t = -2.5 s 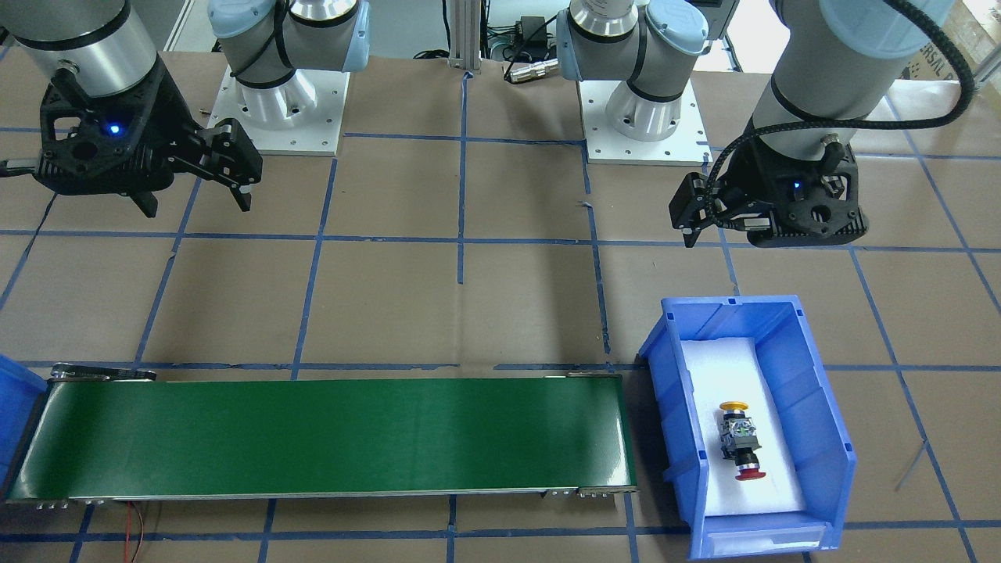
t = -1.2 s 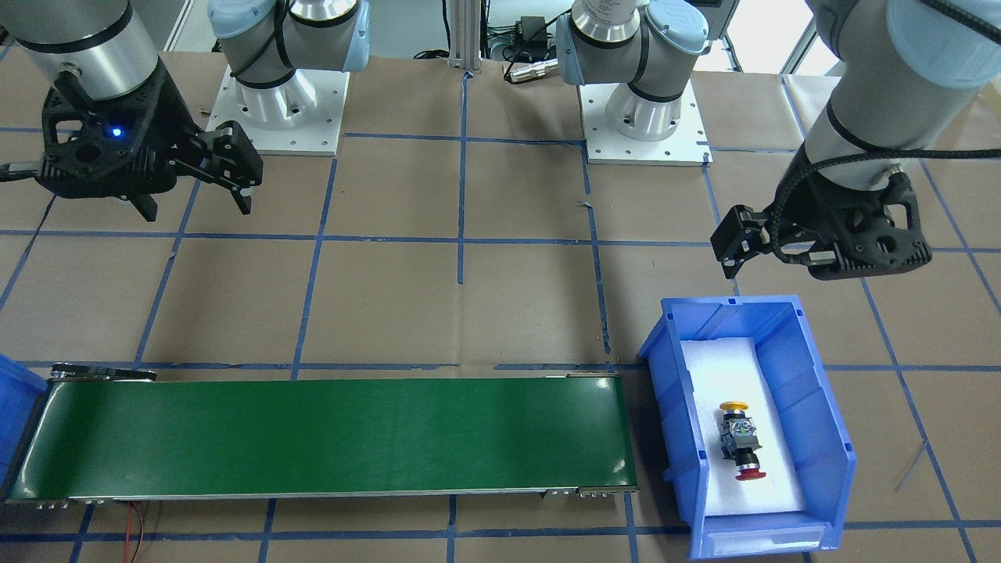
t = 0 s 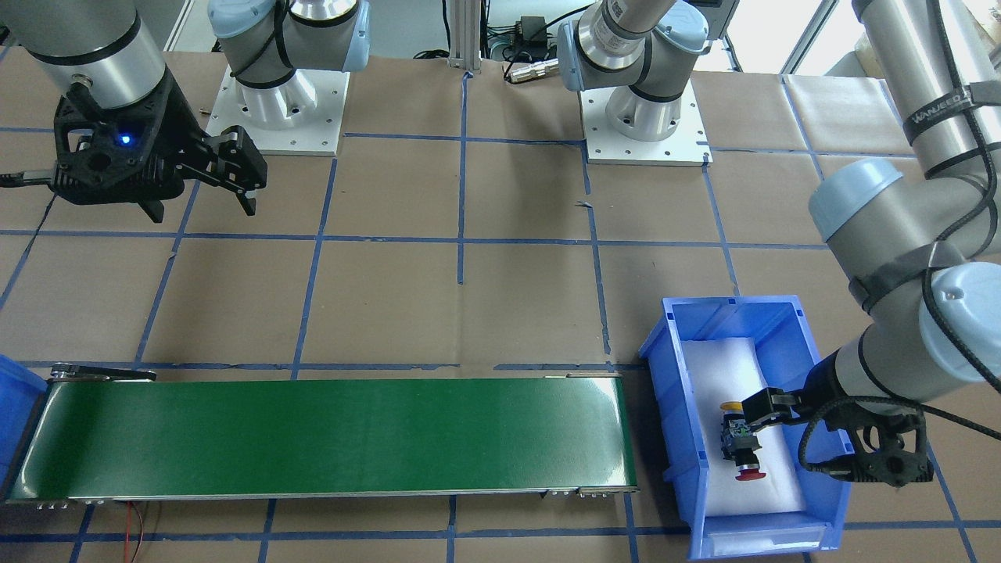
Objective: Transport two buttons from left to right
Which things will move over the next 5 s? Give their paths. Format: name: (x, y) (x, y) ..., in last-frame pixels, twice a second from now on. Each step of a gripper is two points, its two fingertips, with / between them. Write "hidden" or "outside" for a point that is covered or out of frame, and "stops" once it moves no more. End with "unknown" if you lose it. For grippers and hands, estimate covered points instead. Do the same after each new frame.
red-capped push button: (746, 455) (746, 455) (746, 455) (746, 455) (751, 456) (747, 445) (717, 405) (656, 403) (610, 421) (597, 434) (585, 447)
robot's left gripper: (822, 424)/(753, 424) (798, 436)/(733, 434) (783, 436)/(721, 434) (773, 440)/(717, 438) (752, 442)/(723, 441) (774, 430)/(744, 430) (766, 384)/(733, 385) (649, 372)/(617, 376) (615, 414)/(585, 418) (608, 428)/(577, 431) (642, 423)/(575, 430)

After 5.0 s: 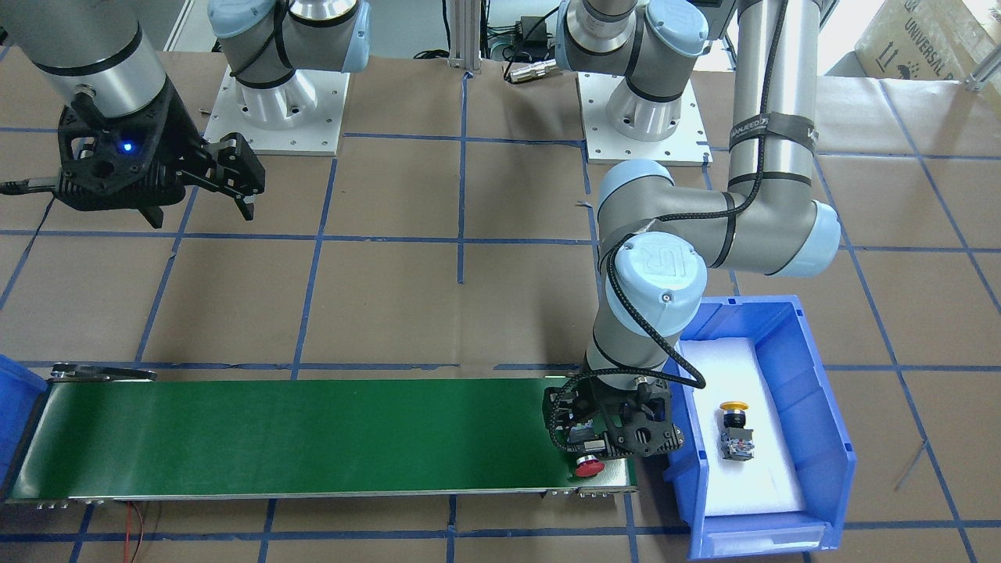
red-capped push button: (585, 447) (571, 446) (558, 445) (545, 444) (534, 444) (524, 444) (513, 444) (502, 445) (491, 445) (481, 446) (469, 446)
yellow-capped push button: (737, 430) (737, 430) (737, 430) (737, 430) (737, 430) (737, 430) (739, 427) (758, 407) (787, 377) (805, 353) (732, 380)
robot's left gripper: (642, 423)/(575, 430) (738, 421)/(668, 424) (804, 424)/(738, 423) (781, 441)/(738, 440) (763, 443)/(722, 442) (751, 441)/(712, 440) (748, 446)/(722, 445) (764, 429)/(737, 429) (803, 407)/(773, 407) (823, 372)/(788, 373) (757, 386)/(724, 389)

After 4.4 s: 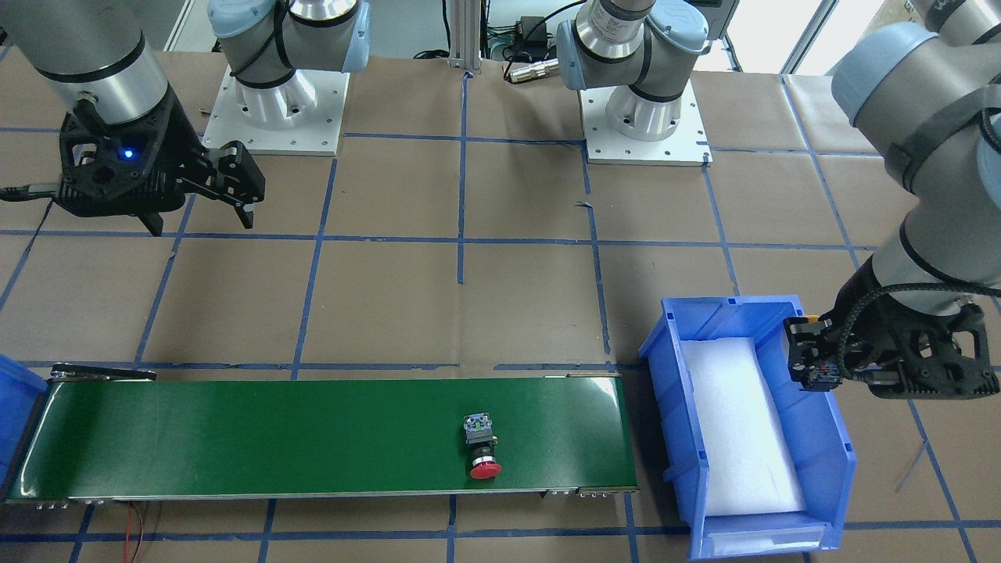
red-capped push button: (482, 446) (471, 446) (459, 446) (448, 446) (437, 446) (425, 446) (414, 447) (404, 447) (394, 447) (385, 447) (375, 448)
yellow-capped push button: (813, 350) (740, 377) (682, 397) (655, 406) (627, 415) (618, 420) (613, 425) (607, 429) (598, 429) (590, 430) (580, 430)
robot's left gripper: (825, 376)/(791, 376) (765, 382)/(732, 385) (693, 419)/(662, 422) (650, 420)/(621, 422) (642, 427)/(613, 429) (640, 438)/(612, 440) (635, 440)/(607, 443) (650, 437)/(590, 445) (724, 437)/(655, 444) (792, 362)/(717, 370) (821, 244)/(738, 252)
robot's right gripper: (248, 222)/(164, 229) (248, 223)/(165, 229) (248, 222)/(165, 229) (248, 222)/(165, 229) (247, 224)/(164, 230) (249, 224)/(166, 230) (250, 226)/(168, 232) (253, 242)/(172, 248) (273, 314)/(199, 318) (338, 394)/(269, 393) (356, 423)/(287, 423)

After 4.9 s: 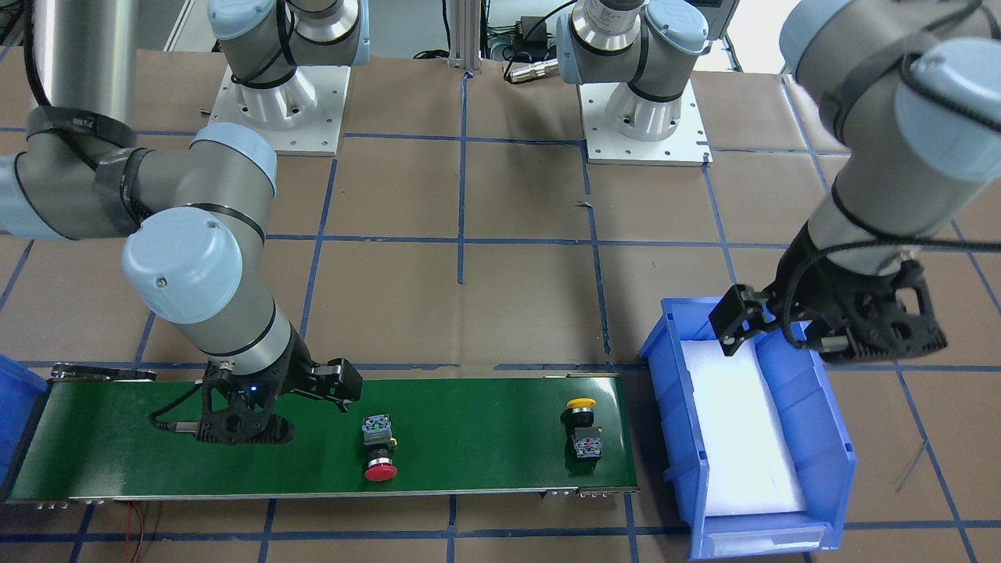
red-capped push button: (378, 447) (367, 448) (355, 449) (343, 450) (312, 457) hidden hidden hidden hidden hidden hidden
yellow-capped push button: (583, 430) (572, 430) (560, 429) (548, 429) (538, 428) (527, 429) (516, 430) (506, 430) (496, 430) (485, 430) (474, 431)
robot's left gripper: (819, 275)/(737, 283) (820, 221)/(738, 229) (785, 193)/(708, 198) (775, 206)/(698, 210) (772, 232)/(698, 237) (774, 243)/(701, 248) (766, 243)/(693, 250) (761, 239)/(689, 247) (750, 240)/(679, 247) (753, 240)/(682, 247) (757, 245)/(686, 252)
robot's right gripper: (351, 419)/(282, 419) (372, 428)/(304, 430) (376, 429)/(312, 431) (369, 435)/(311, 439) (340, 441)/(310, 446) (244, 436)/(212, 443) (78, 405)/(41, 416) outside outside outside outside

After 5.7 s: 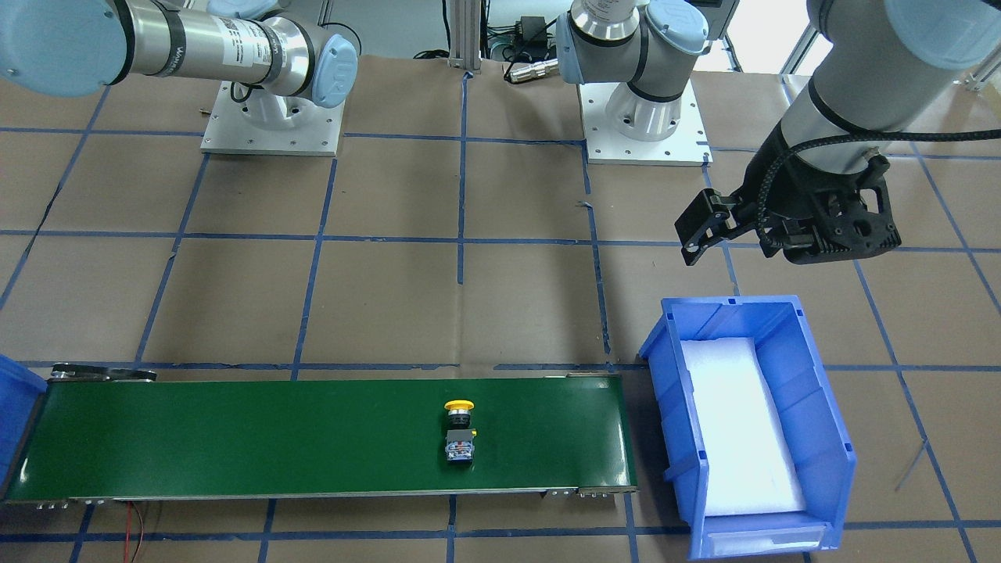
yellow-capped push button: (458, 432) (450, 432) (441, 432) (432, 432) (419, 432) (407, 432) (397, 433) (387, 433) (377, 433) (367, 433) (335, 432)
robot's right gripper: outside outside outside outside (28, 514)/outside (254, 491)/(180, 505) (338, 464)/(273, 467) (376, 438)/(315, 440) (384, 429)/(325, 430) (386, 438)/(328, 437) (382, 448)/(328, 448)

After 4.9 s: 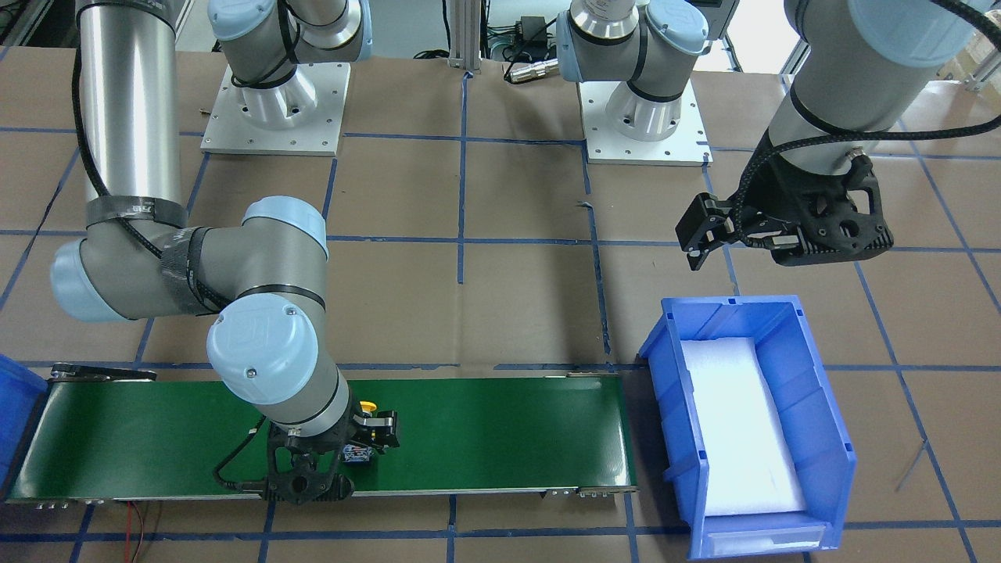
yellow-capped push button: (360, 433) (269, 431) (179, 428) (88, 426) hidden hidden hidden hidden hidden hidden hidden
robot's right gripper: (384, 445)/(327, 445) (376, 451)/(330, 453) (313, 461)/(282, 466) (129, 445)/(93, 455) outside outside outside outside outside outside outside

